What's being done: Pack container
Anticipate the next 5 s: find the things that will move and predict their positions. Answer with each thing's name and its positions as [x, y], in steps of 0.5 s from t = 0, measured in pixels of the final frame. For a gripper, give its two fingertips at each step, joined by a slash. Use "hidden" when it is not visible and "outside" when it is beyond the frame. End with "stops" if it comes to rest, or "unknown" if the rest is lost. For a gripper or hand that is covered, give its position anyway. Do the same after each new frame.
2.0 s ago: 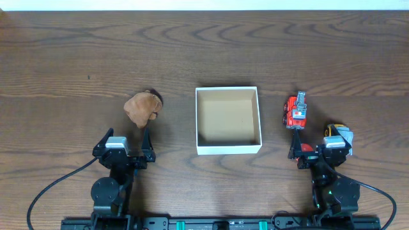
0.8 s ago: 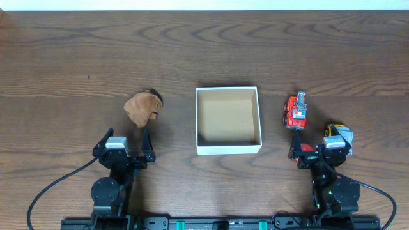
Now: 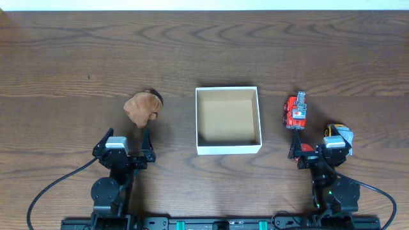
robot's left gripper: [113, 129]/[147, 130] [113, 130]/[147, 130] [113, 127]/[147, 126] [106, 116]/[141, 115] [104, 112]/[140, 109] [107, 117]/[142, 114] stops
robot's right gripper: [296, 129]/[330, 127] [296, 129]/[330, 127] [296, 129]/[330, 127] [296, 128]/[331, 126] [297, 128]/[332, 127] [289, 116]/[323, 115] [294, 101]/[324, 105] [288, 108]/[317, 113] [287, 114]/[312, 115] [293, 114]/[307, 114] [292, 114]/[307, 114]

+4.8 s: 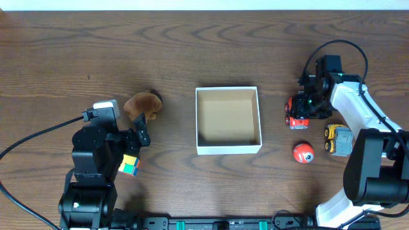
red toy fire truck: [297, 111] [292, 108] [257, 77] [236, 104] [239, 108] stops
robot's right gripper: [292, 114]/[307, 114] [287, 111]/[301, 110] [252, 84]/[269, 80] [231, 106]/[246, 107] [234, 112]/[247, 113] [234, 110]/[254, 111] [229, 96]/[261, 95] [347, 105]/[382, 124] [339, 130]/[369, 147] [329, 133]/[357, 146] [333, 138]/[345, 144]

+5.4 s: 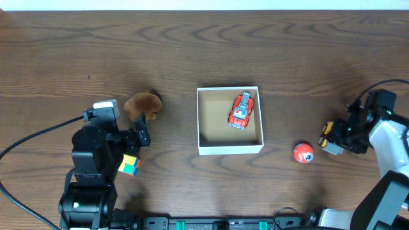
yellow and grey toy truck: [334, 138] [294, 89] [221, 92] [222, 110] [222, 114] [223, 117] stops
red ball with eye: [304, 153] [304, 153] [304, 153] hidden hidden hidden hidden [304, 153] [304, 153] [304, 153] [301, 141]
robot's right gripper: [329, 137]/[341, 143] [286, 84]/[301, 84] [211, 104]/[226, 100] [217, 113]/[231, 112] [218, 117]/[232, 117] [214, 112]/[233, 112] [214, 106]/[235, 104] [297, 93]/[333, 109] [300, 133]/[330, 152] [288, 142]/[316, 159] [288, 145]/[309, 157]

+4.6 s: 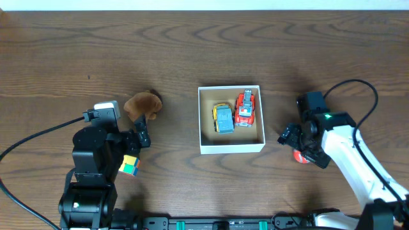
red ball with eye: [304, 153] [301, 138] [298, 124] [295, 109] [247, 105] [208, 103] hidden hidden hidden [206, 107] [206, 107]
robot's left gripper: [108, 119]/[143, 115] [108, 119]/[143, 115] [108, 119]/[143, 115] [108, 119]/[143, 115] [108, 119]/[143, 115] [108, 118]/[143, 115] [108, 119]/[143, 115] [108, 119]/[143, 115] [108, 119]/[143, 115] [117, 128]/[150, 126] [124, 160]/[155, 155]
robot's right gripper: [287, 142]/[315, 159] [289, 146]/[308, 157] [298, 150]/[298, 150] [294, 105]/[296, 106] [229, 89]/[231, 88] [206, 107]/[208, 106] [204, 114]/[210, 112] [201, 110]/[218, 103] [201, 107]/[215, 101] [227, 73]/[258, 70] [289, 78]/[323, 87]

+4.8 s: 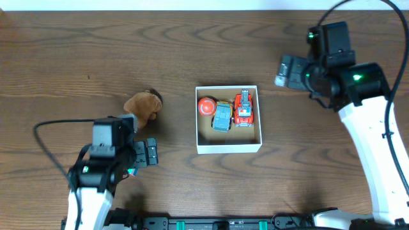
multicoloured puzzle cube: [129, 165] [130, 164] [131, 164] [132, 162] [132, 162] [133, 162] [134, 160] [144, 152] [191, 126] [219, 110] hidden
robot's left gripper: [124, 148]/[155, 146] [117, 167]/[147, 158] [119, 167]/[148, 157] [120, 168]/[148, 158] [120, 166]/[147, 152] [121, 166]/[147, 152] [128, 164]/[141, 156] [125, 153]/[138, 145] [160, 108]/[176, 105] [218, 117]/[234, 119] [228, 129]/[243, 132]
robot's right gripper: [283, 71]/[318, 78] [287, 83]/[320, 91] [287, 86]/[320, 94] [286, 86]/[320, 94] [287, 88]/[320, 96] [287, 88]/[320, 96] [287, 89]/[320, 97] [287, 89]/[320, 97] [287, 89]/[320, 96] [292, 88]/[324, 97] [302, 88]/[334, 100]

